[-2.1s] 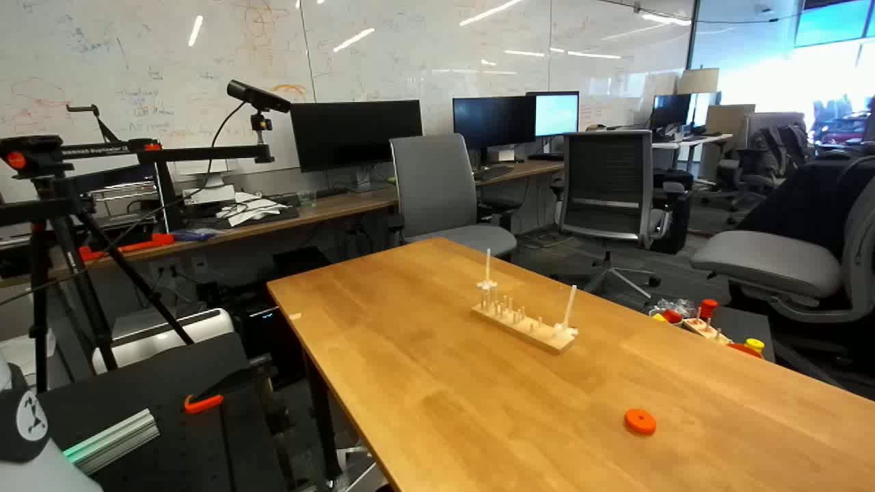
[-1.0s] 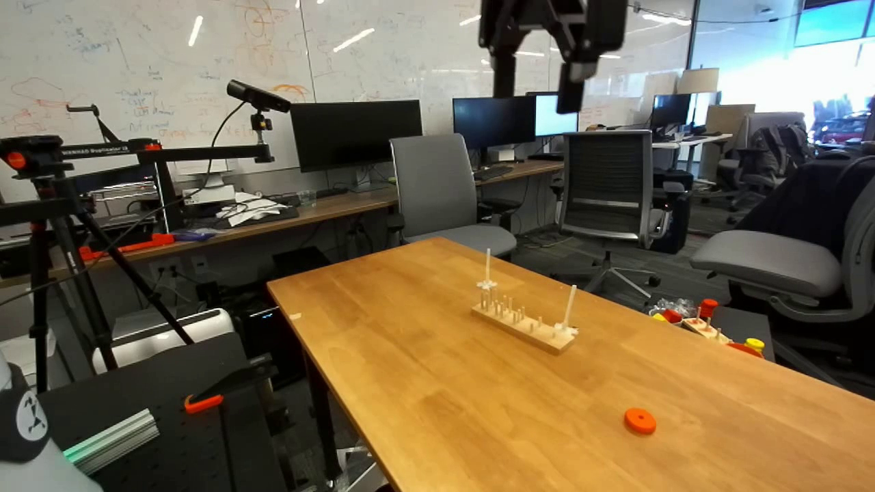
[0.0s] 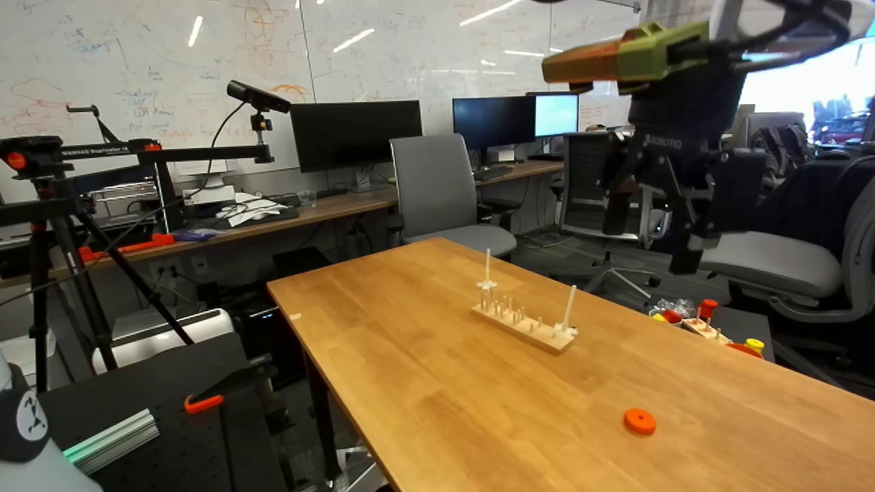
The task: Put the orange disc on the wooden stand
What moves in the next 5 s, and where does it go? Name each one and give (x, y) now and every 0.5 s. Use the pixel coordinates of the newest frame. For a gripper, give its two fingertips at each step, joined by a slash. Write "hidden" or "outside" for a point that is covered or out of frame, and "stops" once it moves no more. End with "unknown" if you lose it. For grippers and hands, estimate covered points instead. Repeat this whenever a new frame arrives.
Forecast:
orange disc: (640, 421) (640, 421) (640, 421) (640, 421) (640, 421) (640, 421) (640, 421) (640, 420) (639, 417) (647, 419) (626, 351)
gripper: (678, 273)/(613, 237) (678, 353)/(626, 310) (682, 381)/(639, 339) (676, 417)/(636, 371) (656, 433)/(622, 386) (653, 432)/(621, 386) (664, 441)/(631, 393) (657, 448)/(628, 400) (647, 432)/(631, 405) (656, 435)/(643, 412) (635, 355)/(624, 337)

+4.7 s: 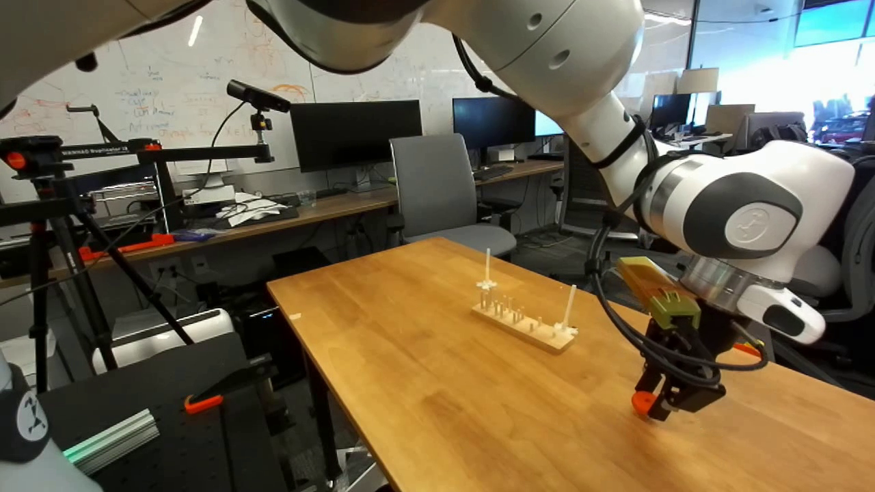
orange disc: (647, 405) (615, 329) (572, 320) (535, 314) (527, 321) (526, 327) (529, 322) (532, 322) (531, 323) stops
gripper: (654, 418)/(642, 396) (620, 336)/(610, 319) (571, 323)/(563, 309) (538, 321)/(531, 308) (530, 330)/(523, 317) (529, 335)/(521, 321) (533, 328)/(525, 315) (536, 331)/(528, 318) (537, 329)/(529, 316) (534, 334)/(526, 321) (543, 333)/(525, 307)

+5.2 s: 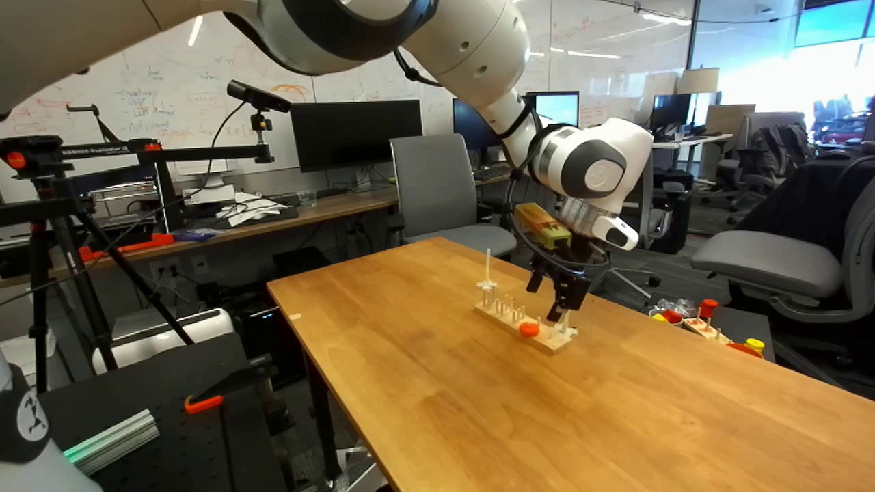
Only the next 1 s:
gripper: (550, 319)/(531, 292) (556, 278)/(535, 254) (543, 251)/(521, 230)

